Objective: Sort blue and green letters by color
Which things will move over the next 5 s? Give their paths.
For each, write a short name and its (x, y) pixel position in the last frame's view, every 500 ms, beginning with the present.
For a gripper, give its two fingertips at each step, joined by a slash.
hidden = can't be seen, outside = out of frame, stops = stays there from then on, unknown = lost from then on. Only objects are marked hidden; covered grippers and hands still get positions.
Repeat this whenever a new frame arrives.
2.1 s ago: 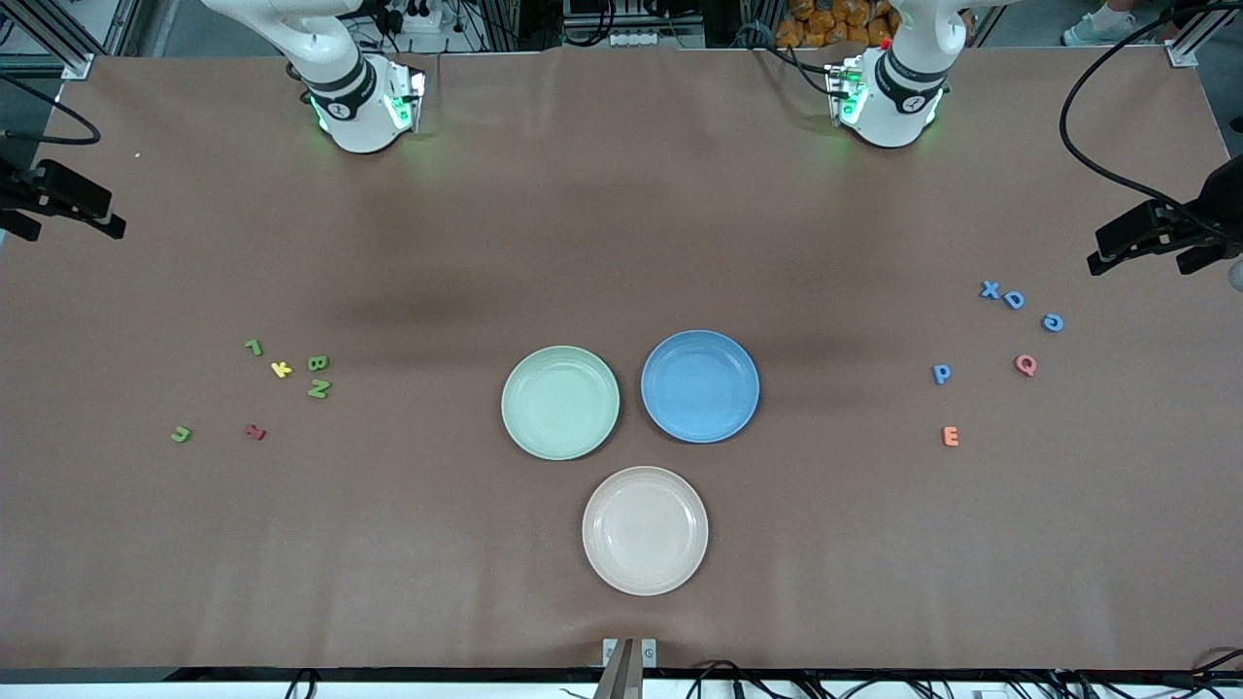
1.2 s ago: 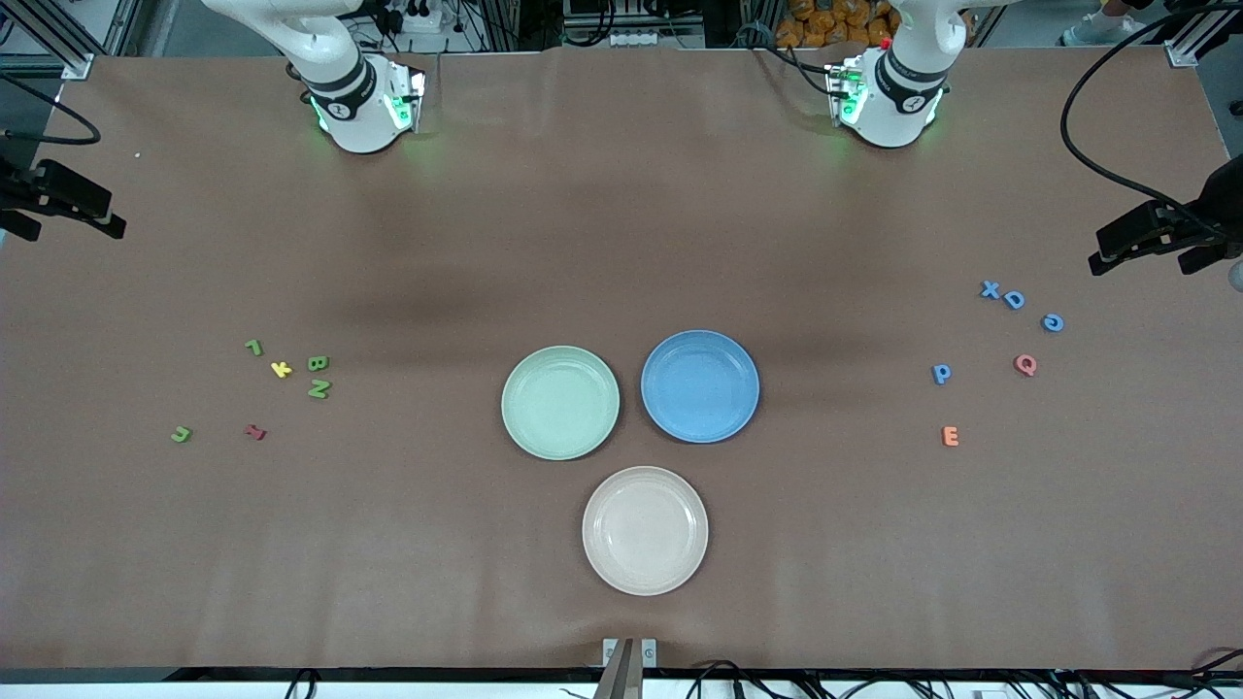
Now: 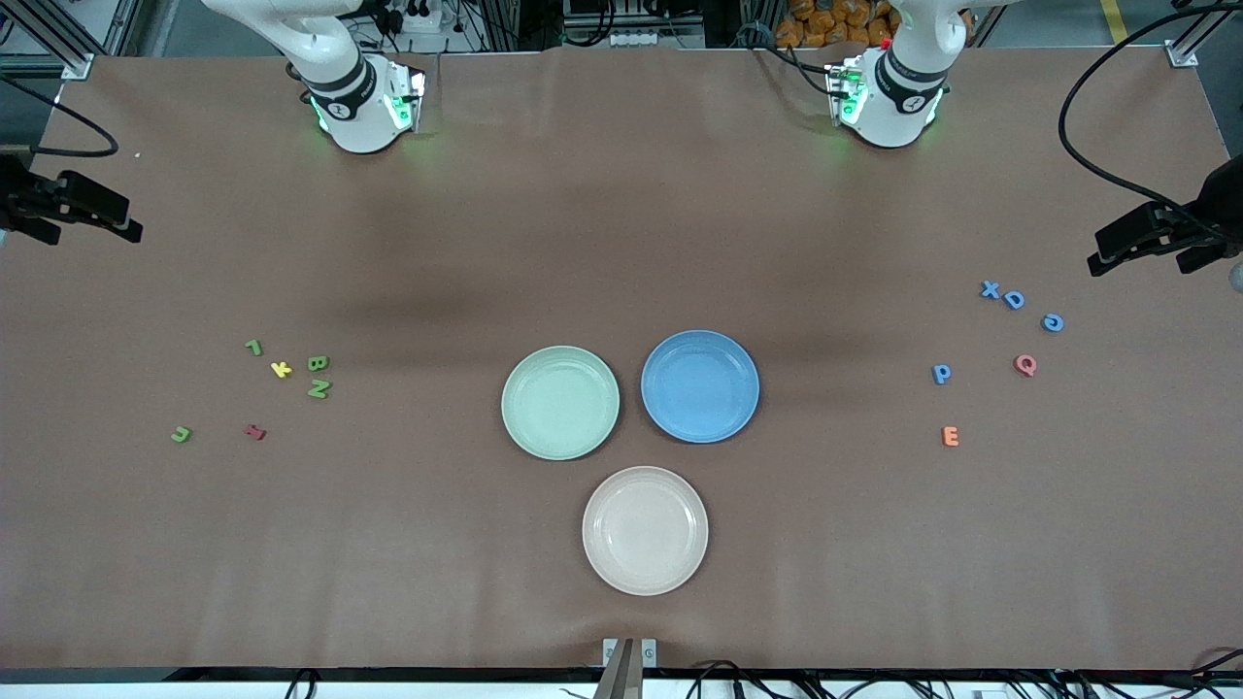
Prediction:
robot's left gripper: (1113, 270)/(1201, 262) (1114, 270)/(1202, 262) (1109, 270)/(1197, 263) (1108, 271)/(1195, 263) (1107, 271)/(1194, 264) (1104, 271)/(1191, 264) (1104, 271)/(1191, 264) (1104, 271)/(1191, 264) (1105, 271)/(1191, 265) (1136, 295)/(1220, 288) (1145, 323)/(1224, 324)
robot's right gripper: (125, 267)/(192, 264) (136, 271)/(201, 268) (143, 274)/(208, 272) (160, 274)/(222, 272) (176, 281)/(236, 279) (193, 286)/(250, 285) (199, 300)/(256, 299) (219, 313)/(275, 311) (244, 337)/(297, 336) (263, 354)/(312, 356) (280, 361)/(324, 373)

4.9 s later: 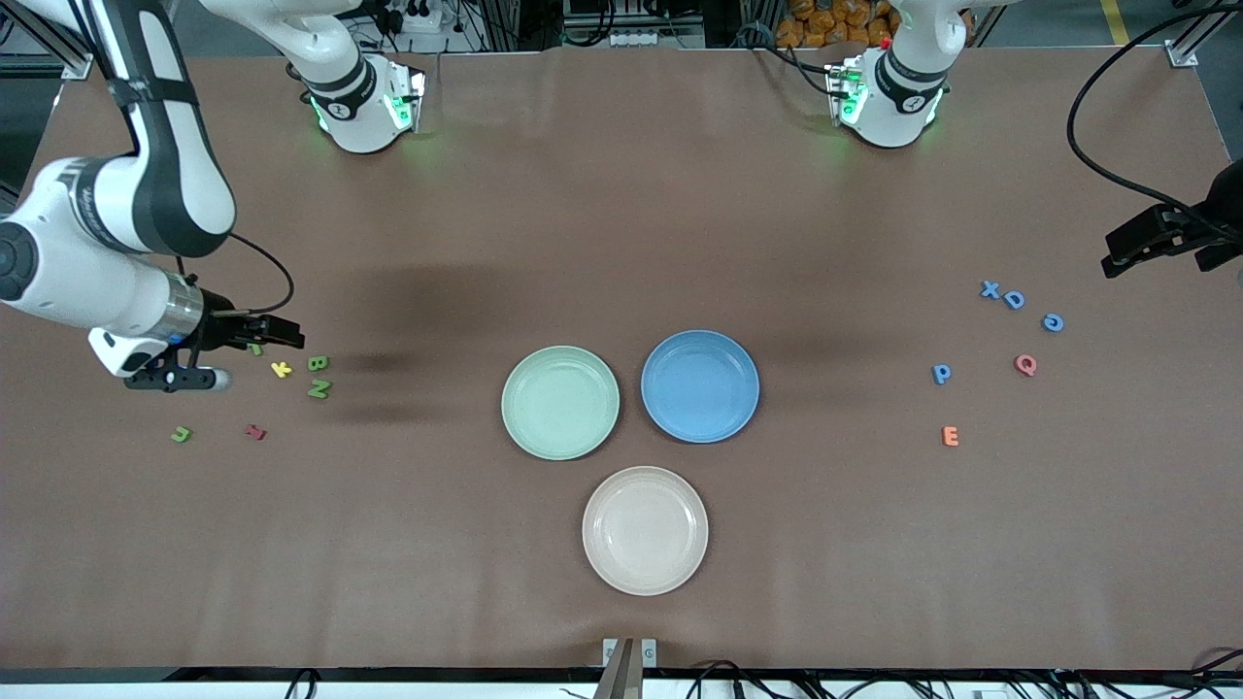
green letter N: (318, 388) (318, 388) (318, 388) (318, 388) (318, 388) (319, 389) (325, 391) (348, 395) (410, 403) (469, 400) (529, 400)
robot's left gripper: (1147, 320)/(1227, 320) (1121, 331)/(1196, 334) (1125, 336)/(1196, 346) (1090, 353)/(1150, 367) (1049, 355)/(1105, 368) (1046, 340)/(1099, 353) (1036, 326)/(1086, 340) (1033, 321)/(1082, 335) (1030, 319)/(1078, 334) (1031, 320)/(1079, 334) (1040, 325)/(1074, 335)
robot's right gripper: (272, 360)/(317, 369) (290, 371)/(334, 383) (297, 378)/(342, 388) (302, 381)/(344, 390) (317, 386)/(333, 390) (325, 386)/(342, 390) (382, 394)/(398, 401) (439, 388)/(455, 398) (513, 374)/(527, 386) (546, 393)/(559, 405) (561, 396)/(573, 409)

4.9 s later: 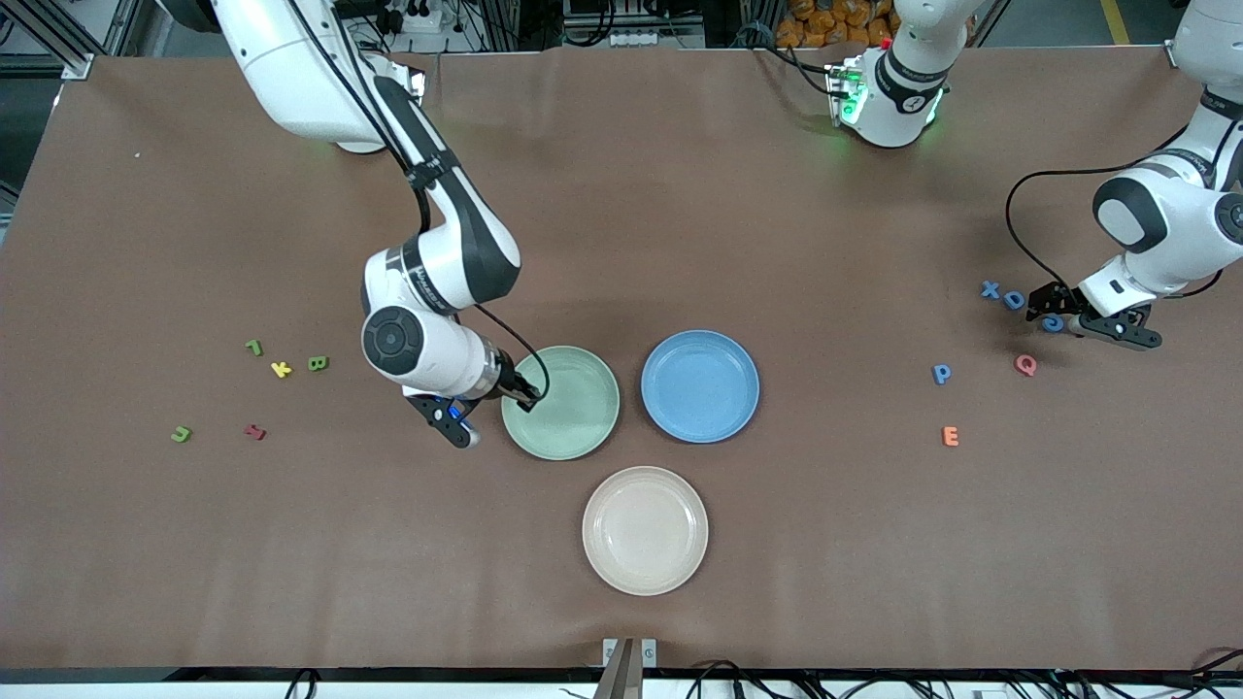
green letter N: (522, 398) (555, 408) stops
blue letter G: (1053, 322) (1053, 322) (1056, 324) (1059, 324) (1059, 326) (1067, 336) (1076, 338) (1048, 336) (979, 334) (890, 320) (822, 308)
robot's left gripper: (1039, 324)/(1076, 335) (1046, 328)/(1067, 334) (1046, 328)/(1067, 334) (1052, 336)/(1071, 341) (1061, 344)/(1081, 350) (1059, 337)/(1081, 343) (995, 339)/(1016, 343) (913, 332)/(934, 333) (836, 315)/(857, 314) (781, 317)/(802, 315) (738, 342)/(758, 337)
robot's right gripper: (561, 396)/(574, 408) (555, 387)/(582, 414) (532, 397)/(568, 430) (444, 413)/(486, 442) (344, 398)/(391, 416) (311, 362)/(359, 370) (294, 363)/(343, 360) (285, 362)/(333, 355) (293, 362)/(340, 355) stops

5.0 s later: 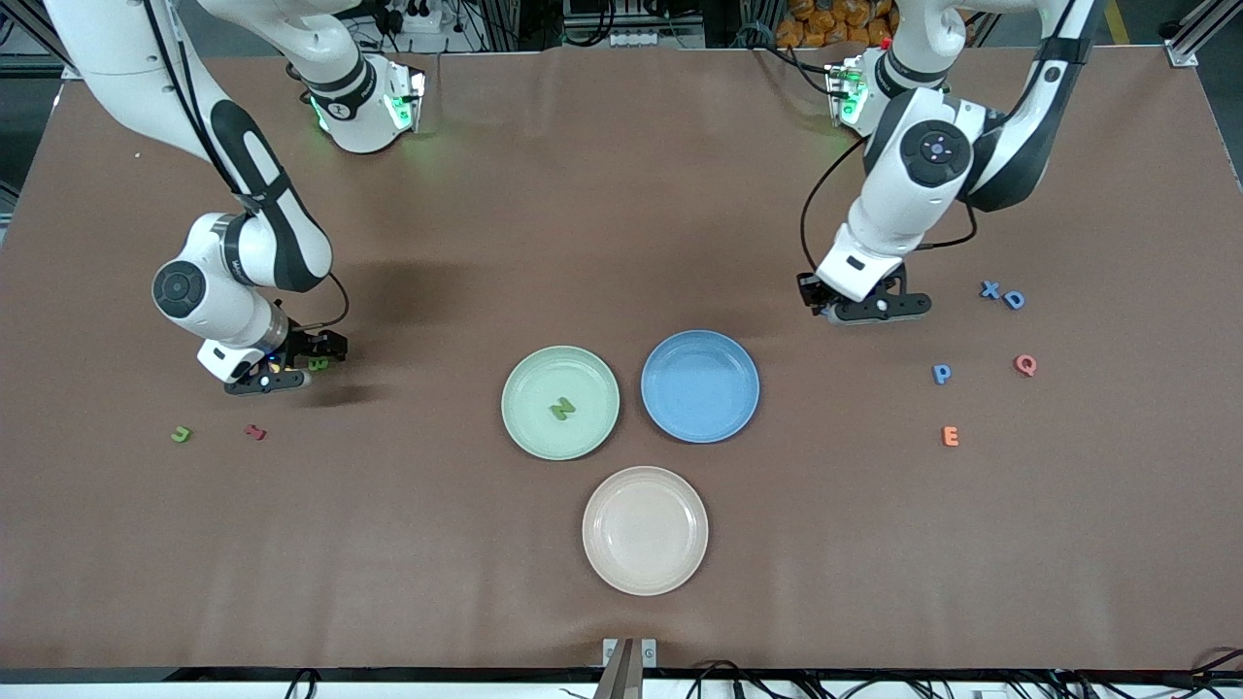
green letter B: (318, 363) (318, 363) (320, 362) (322, 360) (348, 362) (392, 370) (442, 382) (490, 404) (522, 413) (538, 412) (540, 410)
blue letter G: (818, 307) (770, 327) (728, 348) (713, 372) (709, 396) (707, 401) (705, 412) stops
robot's left gripper: (735, 343)/(754, 339) (712, 362)/(731, 357) (710, 389)/(729, 384) (707, 395)/(725, 390) (696, 399)/(746, 388) (743, 398)/(795, 390) (827, 374)/(881, 375) (899, 378)/(953, 386) (916, 389)/(945, 394) (932, 388)/(962, 393) (936, 380)/(964, 385)
robot's right gripper: (298, 364)/(346, 357) (312, 366)/(333, 363) (322, 366)/(339, 364) (367, 372)/(385, 373) (419, 377)/(436, 382) (470, 387)/(484, 398) (509, 400)/(521, 414) (530, 394)/(542, 410) (524, 379)/(554, 417) (494, 378)/(534, 405) (439, 382)/(484, 402)

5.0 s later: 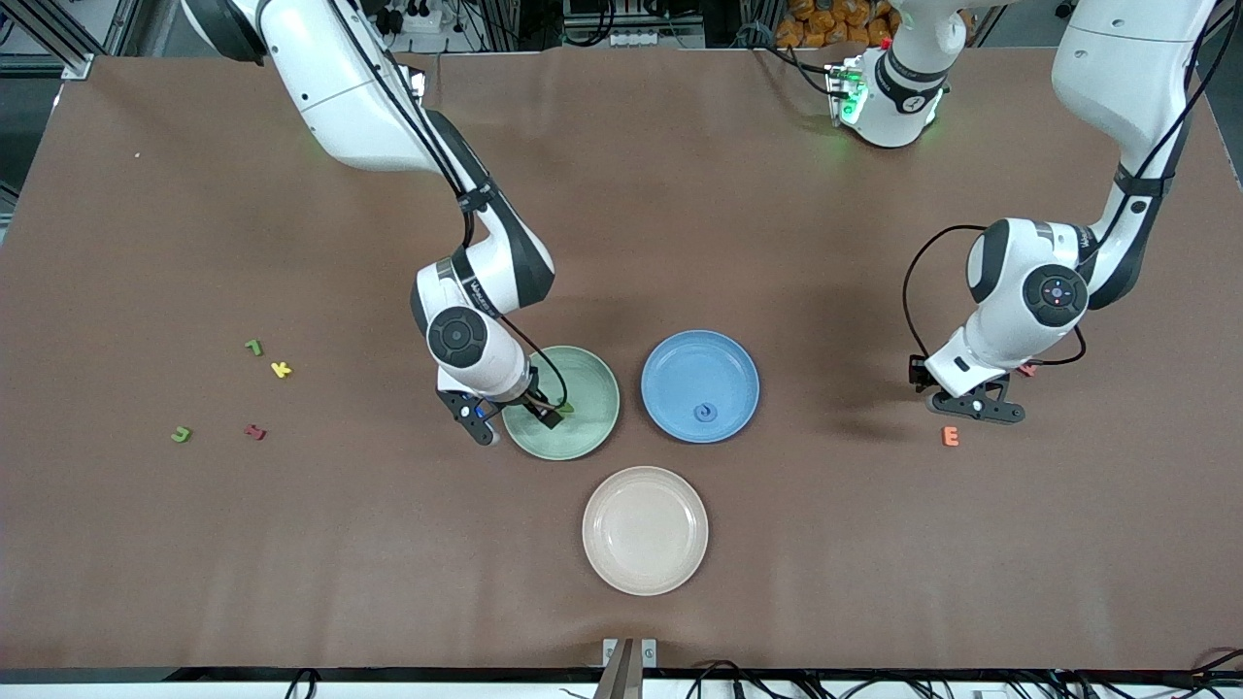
green letter N: (561, 408) (561, 408) (528, 412) stops
green letter B: (540, 410) (540, 410) (505, 410) stops
light green plate: (559, 402) (559, 402) (526, 406) stops
robot's left gripper: (936, 380)/(965, 385) (931, 376)/(959, 381) (929, 376)/(956, 382) (923, 377)/(950, 382) (923, 377)/(950, 382) (926, 378)/(942, 380) (927, 378)/(943, 380) (923, 376)/(939, 378) (910, 364)/(927, 367) (857, 348)/(873, 349) (818, 328)/(834, 328)
robot's right gripper: (443, 382)/(488, 403) (362, 378)/(410, 391) (266, 379)/(318, 381) (181, 389)/(234, 382) (156, 407)/(209, 392) (151, 430)/(202, 412) (157, 442)/(208, 425) (170, 445)/(196, 436) (177, 446)/(198, 439) (212, 446)/(229, 440) (307, 451)/(324, 451)

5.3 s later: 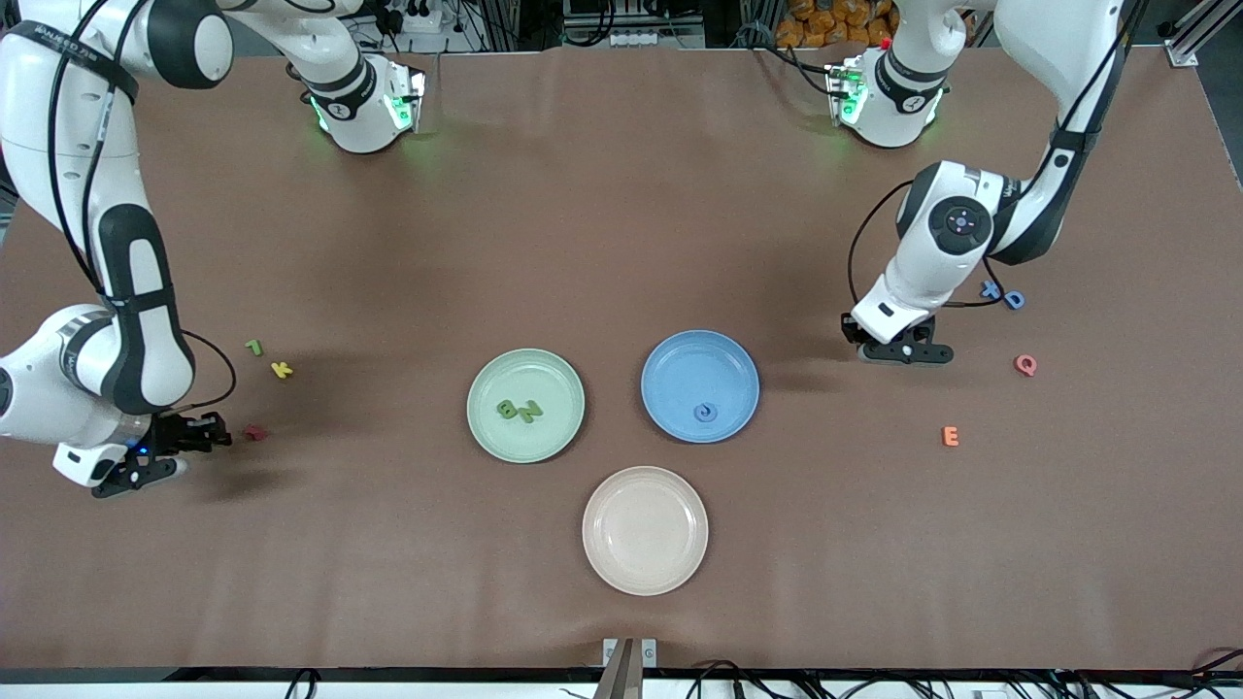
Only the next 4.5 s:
green letter U: (212, 439) (305, 449) (445, 435) (514, 423) (549, 421) (563, 420) stops
robot's left gripper: (804, 319)/(821, 318) (761, 313)/(777, 312) (738, 321)/(754, 319) (727, 338)/(744, 336) (718, 355)/(734, 352) (708, 363)/(725, 361) (697, 370)/(713, 368) (699, 386)/(715, 384) (700, 394)/(718, 391) (688, 396)/(732, 388)
robot's right gripper: (396, 444)/(414, 448) (483, 413)/(499, 422) (531, 409)/(544, 420) (549, 412)/(567, 427) (529, 407)/(566, 437) (458, 423)/(501, 448) (372, 406)/(421, 419) (281, 373)/(331, 372) (223, 362)/(272, 346) (207, 361)/(255, 342)

